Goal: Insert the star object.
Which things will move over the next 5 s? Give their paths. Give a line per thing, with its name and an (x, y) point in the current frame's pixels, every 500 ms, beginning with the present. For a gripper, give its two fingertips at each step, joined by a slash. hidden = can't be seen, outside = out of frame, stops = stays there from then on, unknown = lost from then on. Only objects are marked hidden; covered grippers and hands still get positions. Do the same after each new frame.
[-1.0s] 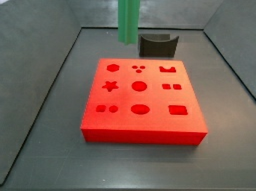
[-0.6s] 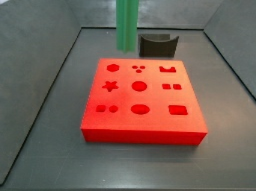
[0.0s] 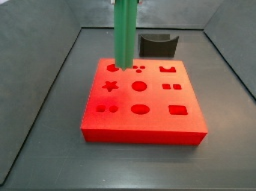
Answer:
green star peg: (125, 33) (122, 37) (120, 41) (116, 46) (112, 51) (112, 51) (112, 51) (113, 52) (113, 52) (112, 58) (112, 62)
gripper: (136, 1)/(113, 2) (132, 12)/(111, 14) (128, 26)/(109, 29) (122, 34)/(104, 37) (120, 38)/(102, 41) (120, 38)/(102, 41) (121, 39)/(101, 40) (122, 39)/(103, 40) (122, 40)/(102, 41) (121, 50)/(102, 51) (120, 57)/(101, 58)

